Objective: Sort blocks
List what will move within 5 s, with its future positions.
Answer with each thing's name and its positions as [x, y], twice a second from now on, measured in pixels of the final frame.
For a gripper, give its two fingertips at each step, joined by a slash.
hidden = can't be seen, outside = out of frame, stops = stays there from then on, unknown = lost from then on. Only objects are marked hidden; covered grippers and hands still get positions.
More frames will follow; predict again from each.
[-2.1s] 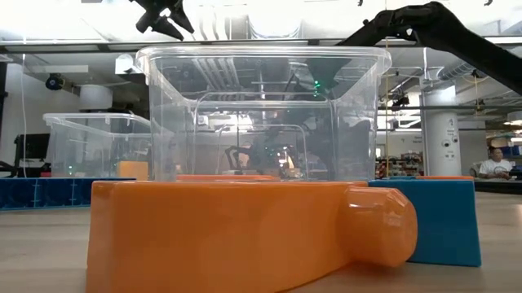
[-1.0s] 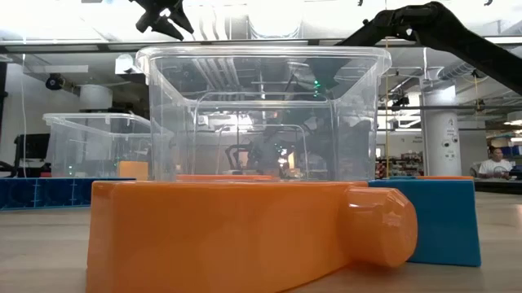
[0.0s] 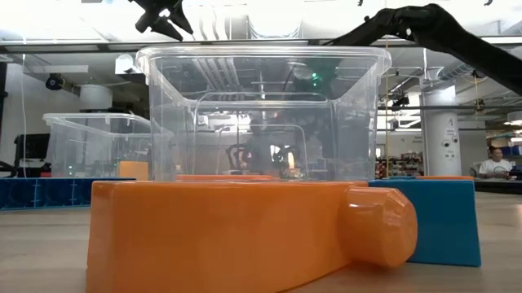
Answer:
left gripper: [182, 40]/[193, 33] [182, 40]/[193, 34] [183, 41]/[193, 34] [226, 37]/[231, 29] [259, 41]/[263, 33] [261, 39]/[266, 35] [245, 17]/[247, 14] [232, 11]/[235, 7] [225, 12]/[228, 8] [220, 10]/[222, 7] [218, 10]/[220, 7]
right gripper: [312, 169]/[328, 169] [310, 173]/[326, 173] [312, 159]/[327, 159] [336, 89]/[346, 88] [351, 54]/[361, 52] [335, 82]/[349, 81] [317, 130]/[332, 130] [315, 160]/[332, 160] [315, 171]/[332, 171] stops

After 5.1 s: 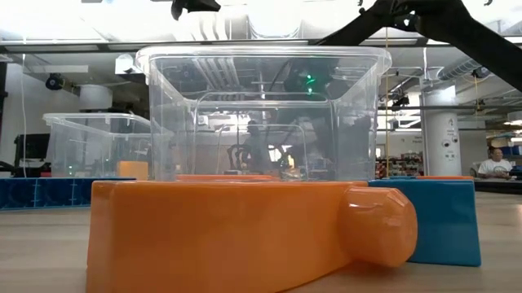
right gripper: [313, 171]/[329, 171] [318, 158]/[333, 158] [318, 152]/[333, 152] [319, 154]/[333, 154] [320, 158]/[335, 158] [321, 162]/[336, 162] [320, 168]/[336, 168] [321, 174]/[338, 174] [322, 174]/[339, 174] [322, 174]/[341, 174] [321, 170]/[340, 170]

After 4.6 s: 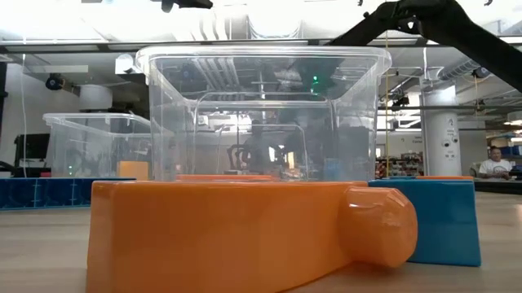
small blue block: [333, 170] [333, 170] [333, 170] [333, 170] [333, 170] [333, 170] [333, 166] [334, 122] [349, 43] hidden hidden
right gripper: [322, 174]/[341, 174] [321, 169]/[340, 169] [320, 163]/[340, 163] [320, 162]/[340, 162] [321, 168]/[343, 168] [324, 174]/[343, 174] [325, 170]/[343, 170] [325, 126]/[344, 127] [338, 49]/[359, 50] outside outside

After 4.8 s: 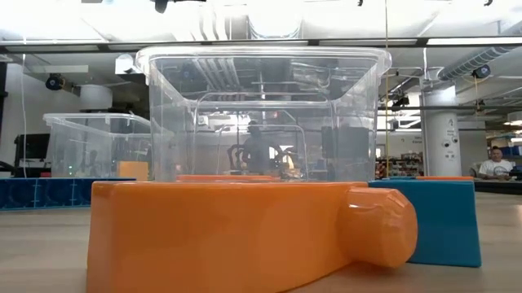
yellow block: hidden hidden hidden hidden hidden hidden hidden [21, 190] [30, 174] [51, 135] [77, 149]
left gripper: [203, 1]/[206, 0] outside outside outside [41, 110]/[49, 108] [18, 163]/[39, 160] [21, 182]/[37, 179] [23, 194]/[35, 191] [35, 178]/[40, 175] [60, 139]/[54, 135] [83, 142]/[84, 138]
right gripper: outside outside [384, 33]/[387, 31] [328, 27]/[331, 29] [325, 32]/[329, 35] stops

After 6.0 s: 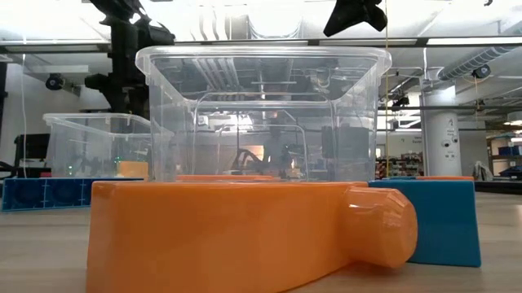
left gripper: [130, 146]/[145, 145] [132, 79]/[149, 75] [132, 28]/[146, 8] outside [36, 20]/[65, 5] outside outside outside outside outside outside

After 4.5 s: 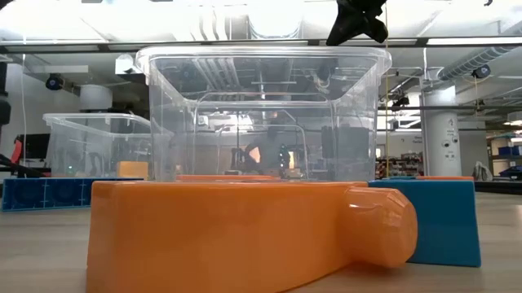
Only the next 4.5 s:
small orange block: hidden hidden [179, 2] [243, 31] [248, 62] [220, 174] stops
left gripper: outside outside outside [244, 37]/[223, 46] [255, 39]/[230, 50] [226, 37]/[205, 48] [107, 43]/[102, 42] [64, 113]/[56, 124] [43, 157]/[33, 158] [59, 152]/[49, 160]
right gripper: [326, 43]/[331, 46] [326, 43]/[331, 46] [326, 43]/[331, 46] [331, 41]/[336, 44] [354, 30]/[358, 34] [360, 20]/[364, 23] [353, 28]/[357, 32] [349, 36]/[353, 39] [342, 50]/[349, 52] [340, 57]/[348, 59]

